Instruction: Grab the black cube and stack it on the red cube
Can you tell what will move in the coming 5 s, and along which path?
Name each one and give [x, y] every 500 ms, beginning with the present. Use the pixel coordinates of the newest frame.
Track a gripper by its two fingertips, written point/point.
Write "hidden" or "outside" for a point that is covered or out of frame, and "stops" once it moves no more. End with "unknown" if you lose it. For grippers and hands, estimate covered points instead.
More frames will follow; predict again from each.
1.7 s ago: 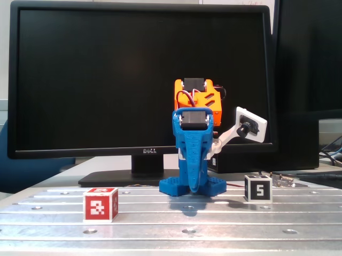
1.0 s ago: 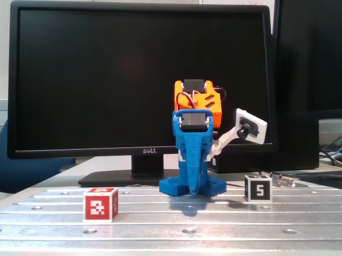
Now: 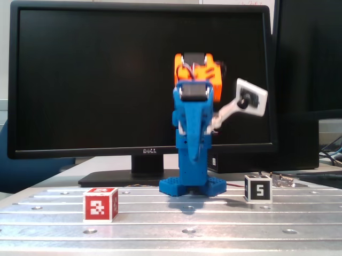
blue robot gripper: [194, 161]/[194, 159] [223, 155]/[223, 153] [253, 149]/[251, 148] [264, 151]/[262, 149] [263, 157]/[260, 156] [258, 166]/[256, 165] [260, 169]/[258, 168] [268, 171]/[259, 168] [266, 173]/[254, 169] [263, 174]/[248, 170] [268, 172]/[252, 169]

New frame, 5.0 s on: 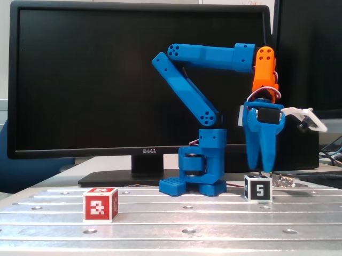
black cube with white markings: [258, 189] [258, 189] [258, 189] [258, 189] [258, 188] [258, 188] [259, 182] [253, 171] [236, 164] [218, 157] [190, 156]
blue robot gripper: [268, 172]/[252, 169] [268, 179]/[252, 175] [269, 185]/[253, 181] [266, 197]/[253, 191] [265, 199]/[254, 193] [264, 198]/[254, 194] [263, 192]/[255, 188] [257, 181]/[250, 177] [240, 175]/[234, 171] [222, 169]/[218, 164] [192, 168]/[191, 164]

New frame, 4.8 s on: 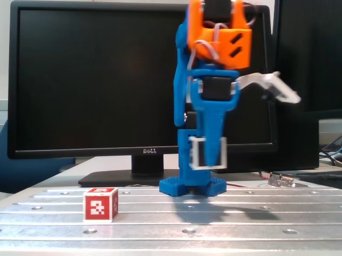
black cube with white markings: [208, 153] [163, 161] [118, 169] [106, 171] [102, 171] [102, 171] [99, 172] [98, 173] [98, 175] stops
blue robot gripper: [211, 165]/[208, 161] [163, 173]/[164, 169] [115, 181]/[120, 177] [102, 183]/[109, 179] [98, 184]/[106, 180] [97, 184]/[105, 179] [95, 185]/[103, 180] [94, 186]/[102, 181] [94, 188]/[103, 183] stops

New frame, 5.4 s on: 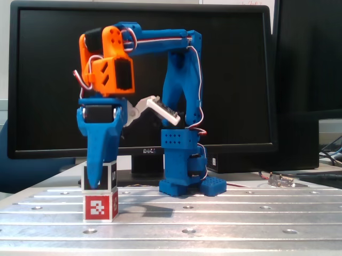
blue robot gripper: [93, 187]/[107, 182] [92, 165]/[109, 159] [105, 142]/[114, 140] [175, 139]/[174, 137] [214, 165]/[211, 161] [204, 180]/[203, 177] [195, 188]/[194, 185] [189, 198]/[189, 195] [185, 201]/[186, 198] [183, 205]/[184, 202] [183, 206]/[184, 203]

